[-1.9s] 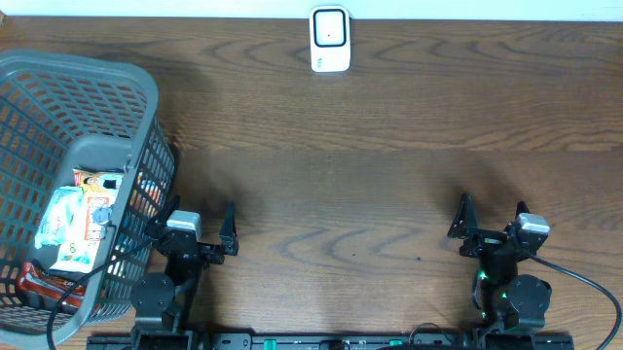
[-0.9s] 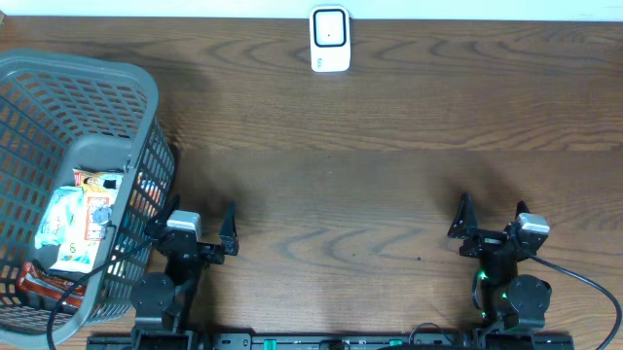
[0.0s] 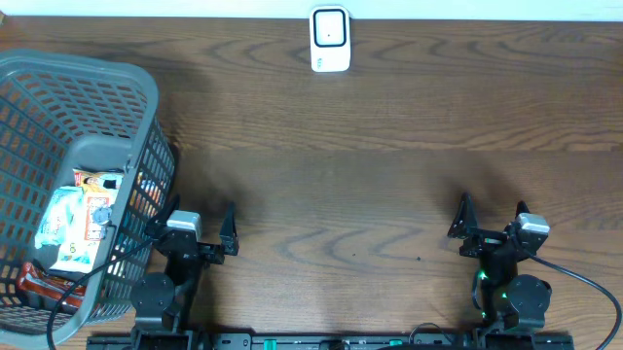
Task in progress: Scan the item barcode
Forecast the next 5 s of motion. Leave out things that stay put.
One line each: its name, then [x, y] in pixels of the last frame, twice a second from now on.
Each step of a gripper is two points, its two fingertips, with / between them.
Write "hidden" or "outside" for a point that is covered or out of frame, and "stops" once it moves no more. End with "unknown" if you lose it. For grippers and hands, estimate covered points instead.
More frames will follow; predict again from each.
robot's left gripper: [178, 197]/[228, 202] [178, 197]/[228, 202] [178, 197]/[228, 202] [179, 197]/[228, 201] [180, 197]/[228, 201] [211, 196]/[256, 216] [191, 158]/[244, 180] [152, 126]/[212, 121] [108, 143]/[159, 108] [57, 232]/[81, 175] [80, 241]/[106, 192]

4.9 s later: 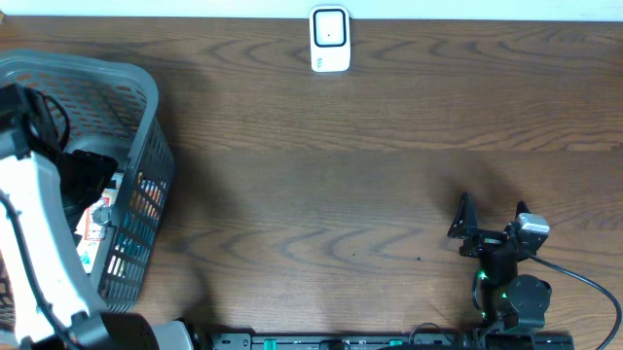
blue mouthwash bottle: [116, 223] [116, 223] [117, 225] [120, 228] [118, 224] [117, 223] [117, 223] [117, 223] [112, 208] [95, 152] [96, 94]
robot's left gripper: [76, 239]/[101, 188] [94, 251]/[119, 205] [108, 253]/[129, 213] [108, 252]/[124, 219] [96, 233]/[112, 205] [81, 239]/[110, 190] [103, 253]/[121, 205] [111, 244]/[120, 208] [112, 241]/[120, 213] [77, 212]/[84, 179] [77, 144]/[78, 108]

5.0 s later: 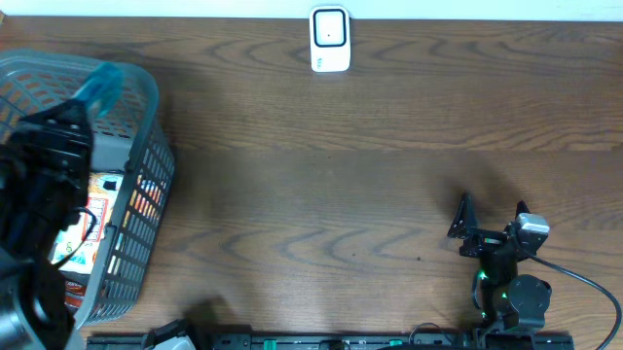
blue mouthwash bottle: [96, 94] [253, 109] [327, 166] stops
robot's left gripper: [77, 144]/[78, 108] [221, 132]/[239, 105] [303, 163]/[330, 153] [305, 161]/[331, 153] [316, 165]/[343, 161] [308, 165]/[349, 159] [288, 155]/[338, 151] [98, 144]/[148, 97] [46, 231]/[17, 180] [101, 233]/[68, 199] [100, 220]/[98, 218]

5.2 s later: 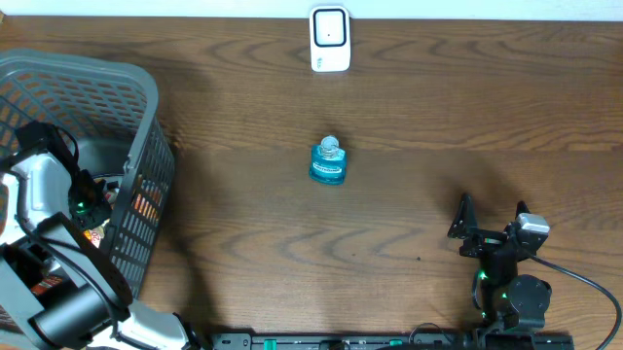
white and yellow snack bag: [87, 220] [47, 156] [198, 142] [263, 161] [283, 184] [296, 197] stops
robot's left gripper: [98, 219]/[97, 216] [36, 176]/[34, 173] [198, 105]/[200, 104] [290, 166]/[293, 165] [288, 187]/[294, 186] [264, 193]/[309, 187] [249, 154]/[301, 147] [18, 191]/[52, 129] [48, 227]/[45, 176] [90, 225]/[87, 184] [93, 202]/[93, 201]

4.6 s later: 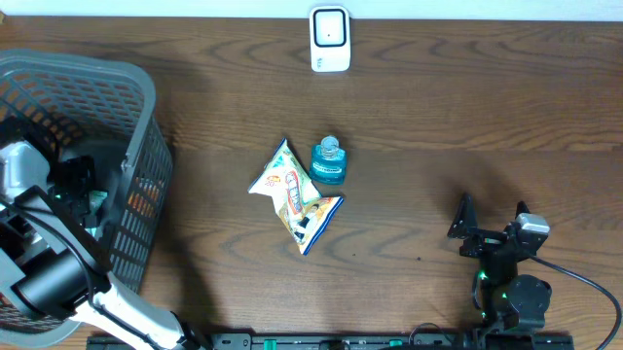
light teal wipes packet: [80, 219] [65, 210] [59, 187] [84, 109] [248, 95] [381, 141] [394, 166] [403, 168] stops
robot's left gripper: [94, 226]/[90, 185] [93, 202]/[93, 200] [62, 184]/[62, 183] [85, 122]/[86, 120] [288, 102]/[290, 102] [395, 182]/[397, 183] [367, 189]/[404, 211] [322, 75]/[386, 94] [17, 193]/[58, 133] [52, 259]/[65, 202] [68, 273]/[77, 219]

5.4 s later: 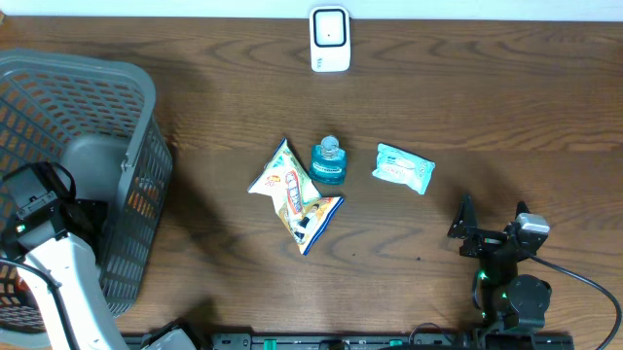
red snack bar: [52, 286] [52, 286] hidden hidden [55, 260] [53, 196] [99, 115] [280, 135] [356, 187] [364, 210] [363, 213]
robot's left gripper: [77, 275]/[85, 223] [71, 266]/[79, 213] [69, 299]/[69, 249] [75, 301]/[73, 265] [77, 276]/[77, 274] [38, 203]/[38, 201] [90, 90]/[90, 89] [330, 149]/[331, 149] [373, 195]/[375, 196] [343, 202]/[384, 213] [336, 199]/[379, 210]

